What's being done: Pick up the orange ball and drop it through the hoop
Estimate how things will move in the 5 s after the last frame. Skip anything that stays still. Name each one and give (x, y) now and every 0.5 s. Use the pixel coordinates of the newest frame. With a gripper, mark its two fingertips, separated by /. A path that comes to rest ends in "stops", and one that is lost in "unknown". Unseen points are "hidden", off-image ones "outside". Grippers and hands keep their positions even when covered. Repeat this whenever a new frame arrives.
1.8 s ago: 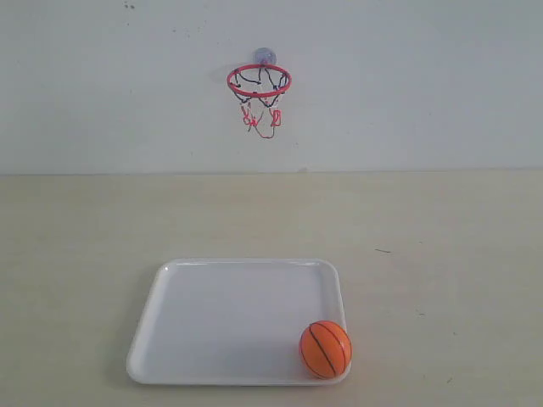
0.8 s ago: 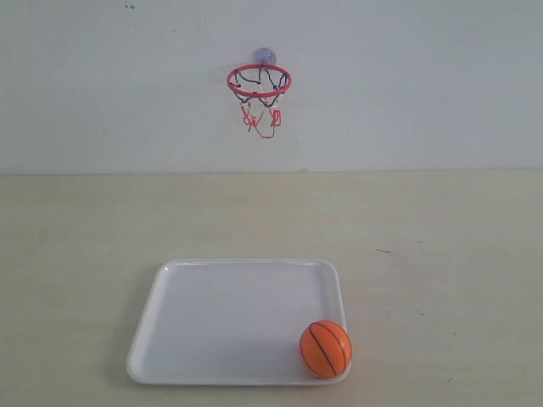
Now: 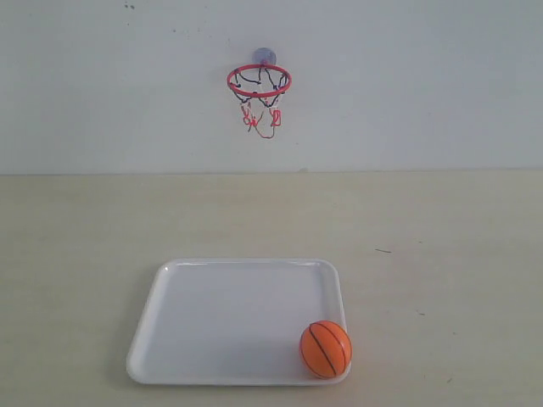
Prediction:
robot's right gripper: outside outside outside (455, 198)/(455, 198) (344, 260)/(351, 255) (303, 344)/(355, 321) (294, 343)/(357, 319) (296, 359)/(358, 335) (296, 355)/(351, 335) (292, 354)/(354, 334) (295, 368)/(358, 347)

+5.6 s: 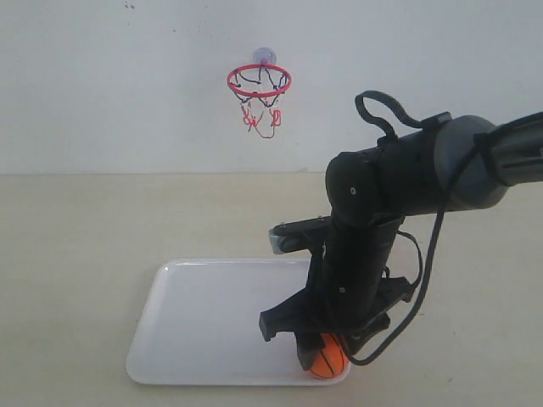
small orange basketball: (324, 350) (302, 222) (309, 129) (337, 58) (321, 19) (307, 15) (271, 27) (266, 37) (261, 97) (245, 150) (206, 176)
robot's right gripper: (305, 364)/(349, 349) (271, 223)/(313, 205) (287, 102)/(327, 88) (316, 72)/(351, 66) (302, 48)/(335, 36) (279, 8)/(305, 15) (259, 42)/(285, 47) (253, 45)/(280, 49) (246, 51)/(274, 54) (250, 44)/(277, 50) (325, 11)/(325, 11)

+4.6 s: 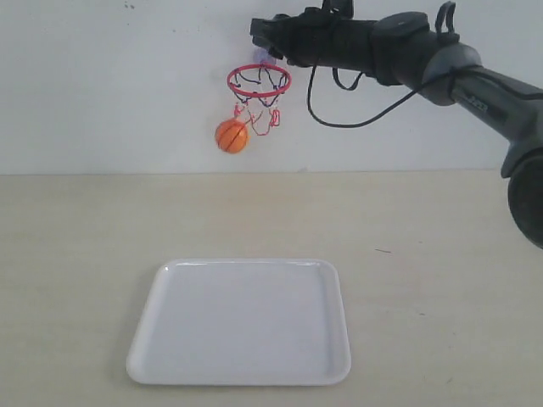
small orange basketball: (232, 136) (200, 176) (185, 177) (186, 181) (196, 194) (206, 208) (205, 202) (196, 199) (195, 199) (200, 199) (204, 199)
robot's right gripper: (254, 36)/(273, 41) (349, 31)/(349, 31) outside outside outside outside outside outside outside outside outside

